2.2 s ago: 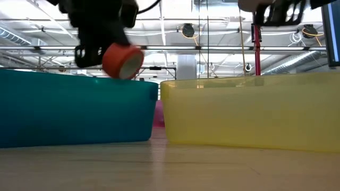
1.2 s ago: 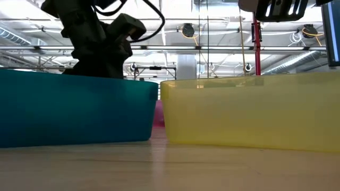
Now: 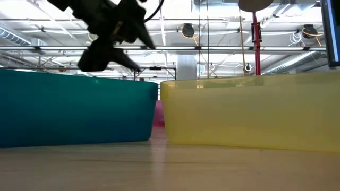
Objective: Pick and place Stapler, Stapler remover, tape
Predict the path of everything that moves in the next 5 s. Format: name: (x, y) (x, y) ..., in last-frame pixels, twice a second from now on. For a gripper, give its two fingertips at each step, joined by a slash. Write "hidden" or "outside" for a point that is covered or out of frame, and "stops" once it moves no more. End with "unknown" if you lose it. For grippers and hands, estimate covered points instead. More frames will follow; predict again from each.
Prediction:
robot's left gripper: (140, 72)/(153, 52) (179, 5)/outside outside outside outside outside outside outside outside outside outside
robot's right gripper: outside outside outside outside outside outside (250, 34)/(250, 36) (238, 86)/(239, 88) (235, 87)/(238, 91) (223, 33)/(224, 42) outside

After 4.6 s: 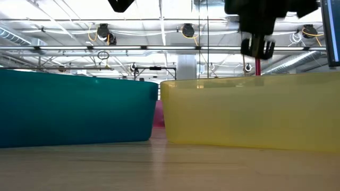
robot's left gripper: outside outside outside outside (57, 9)/outside (53, 44)/(28, 29) stops
robot's right gripper: outside/(225, 9) outside outside outside outside outside outside outside outside outside outside

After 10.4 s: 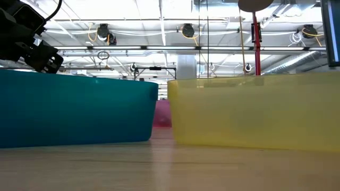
robot's left gripper: (55, 50)/(32, 34) (56, 46)/(33, 30) (56, 46)/(34, 29) (56, 47)/(33, 30) (56, 47)/(34, 30) (56, 46)/(34, 28) (58, 36)/(34, 20) (63, 38)/(42, 22) (68, 32)/(49, 17) (73, 41)/(57, 29) (80, 52)/(70, 43)
robot's right gripper: outside (238, 6)/(238, 6) (235, 79)/(235, 79) (246, 100)/(247, 101) (236, 61)/(238, 66) outside outside outside (301, 3)/(299, 6) (292, 32)/(290, 34) (285, 31)/(284, 34)

